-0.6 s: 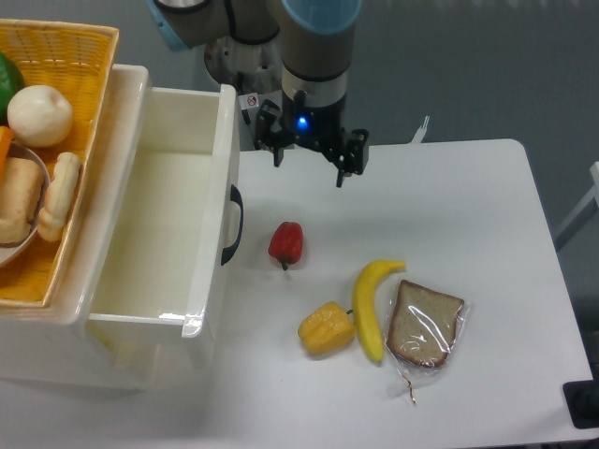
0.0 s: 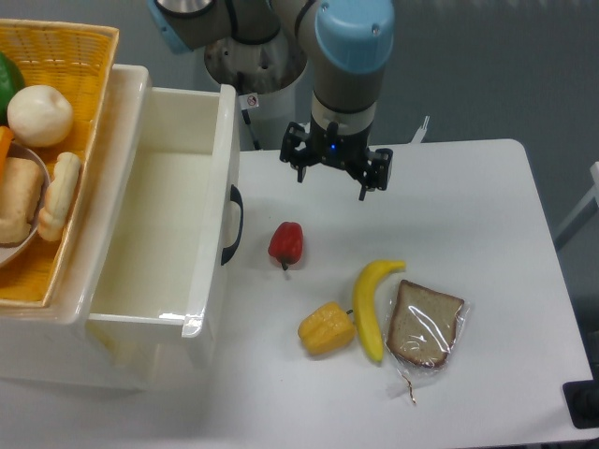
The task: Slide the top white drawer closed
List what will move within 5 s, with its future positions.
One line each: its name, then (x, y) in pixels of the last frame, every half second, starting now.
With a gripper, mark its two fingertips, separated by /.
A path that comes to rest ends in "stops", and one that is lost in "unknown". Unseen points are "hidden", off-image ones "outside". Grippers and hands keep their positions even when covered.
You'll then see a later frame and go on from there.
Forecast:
white drawer with black handle: (168, 215) (168, 215) (168, 215) (168, 215) (168, 215) (154, 215) (142, 215) (135, 215) (127, 215) stops
gripper: (360, 195)/(304, 178) (357, 208)/(303, 194) (339, 232)/(286, 226) (327, 242)/(275, 235) (314, 252)/(263, 243) (300, 256)/(249, 244) (270, 258)/(219, 242) (251, 257)/(199, 239) (241, 257)/(190, 237) (287, 254)/(236, 235) (375, 229)/(325, 205)

